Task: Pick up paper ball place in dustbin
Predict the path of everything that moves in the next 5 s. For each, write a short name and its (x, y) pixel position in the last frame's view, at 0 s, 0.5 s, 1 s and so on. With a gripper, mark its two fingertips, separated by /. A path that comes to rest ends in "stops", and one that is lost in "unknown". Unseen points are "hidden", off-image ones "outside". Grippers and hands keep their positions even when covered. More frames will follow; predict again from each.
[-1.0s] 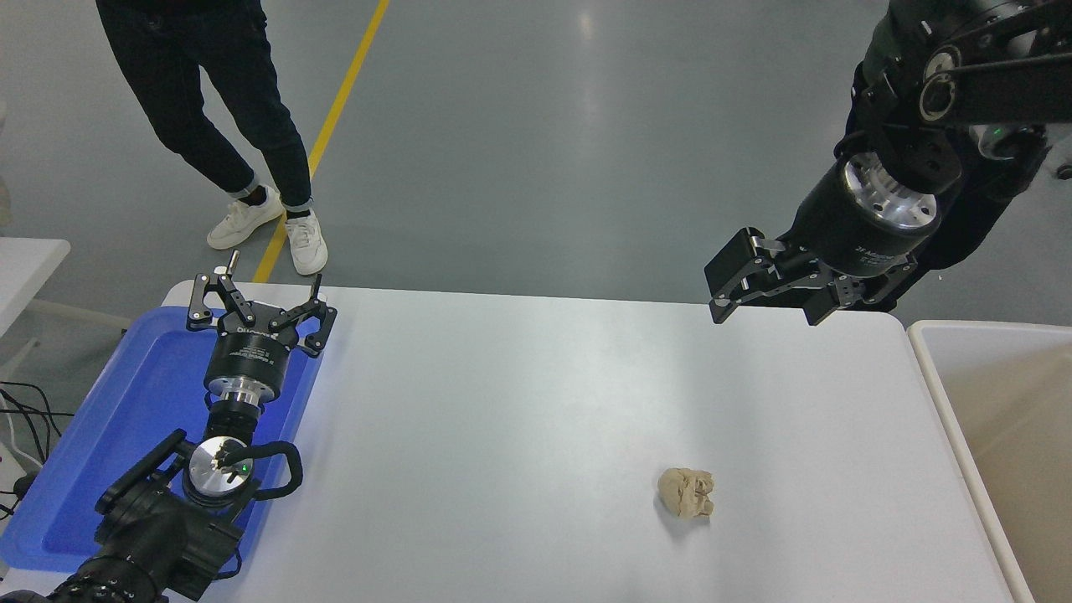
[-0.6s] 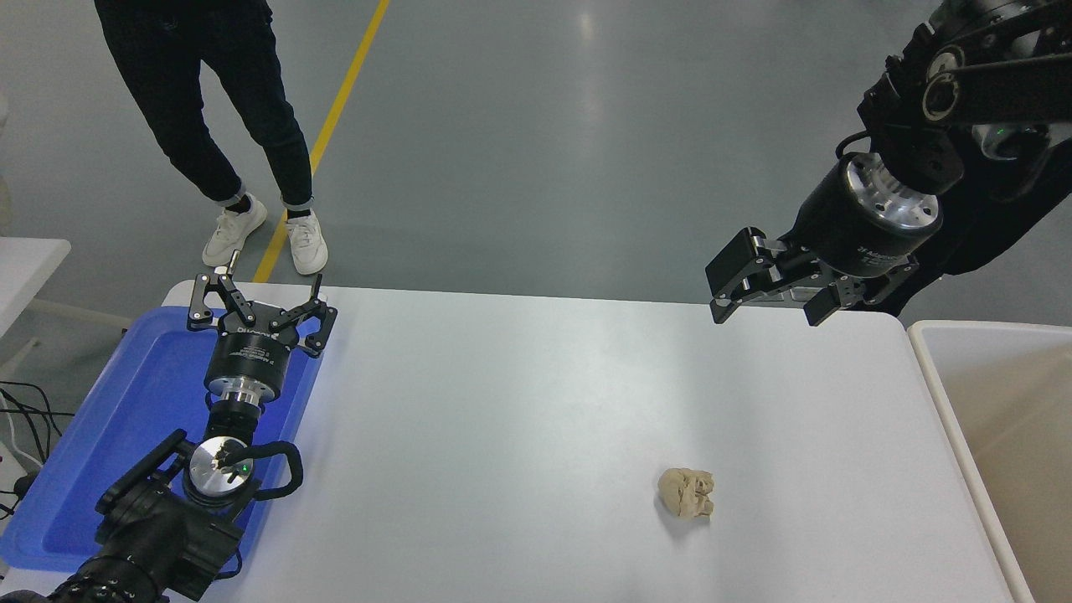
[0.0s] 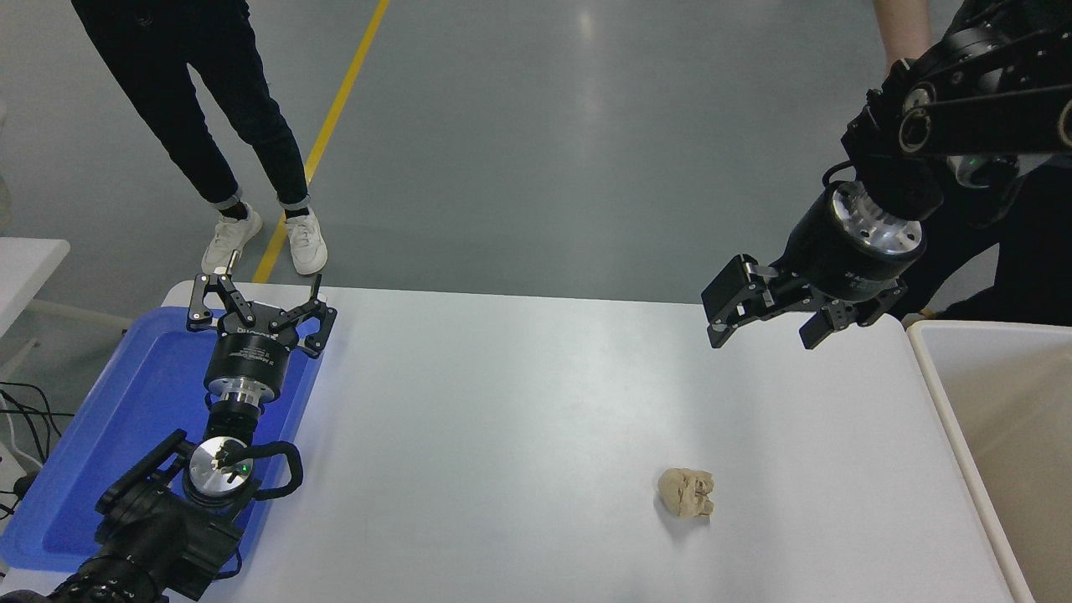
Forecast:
crumpled brown paper ball: (685, 492) (685, 492) (685, 492) (685, 492) (687, 493) (696, 496) (707, 488) (740, 454) (817, 374) (912, 331) (1017, 312)
robot's right gripper: (717, 340)/(802, 342) (688, 388)/(764, 388) (649, 453)/(719, 447) (659, 469)/(723, 459) (672, 482)/(736, 473) (680, 491)/(720, 487) (697, 489)/(697, 489) (727, 451)/(727, 451) (810, 368)/(810, 368) (895, 319)/(895, 319) (1031, 303)/(1031, 303)

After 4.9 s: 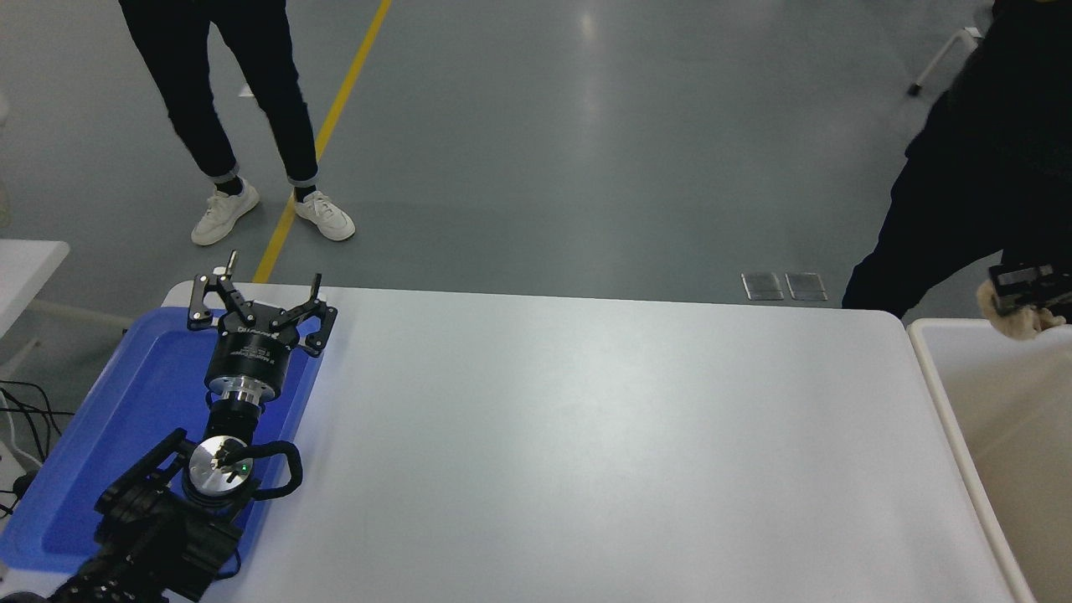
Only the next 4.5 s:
crumpled brown paper ball: (1017, 312) hidden (1069, 425) (1057, 425) hidden hidden hidden hidden hidden hidden
robot's right gripper: (1007, 303)/(1007, 303) outside outside (1028, 418)/outside (1018, 421)/outside (1007, 384)/outside (954, 260)/(1005, 303) (865, 198)/(859, 259) (814, 183)/(775, 241) (804, 222)/(757, 275)

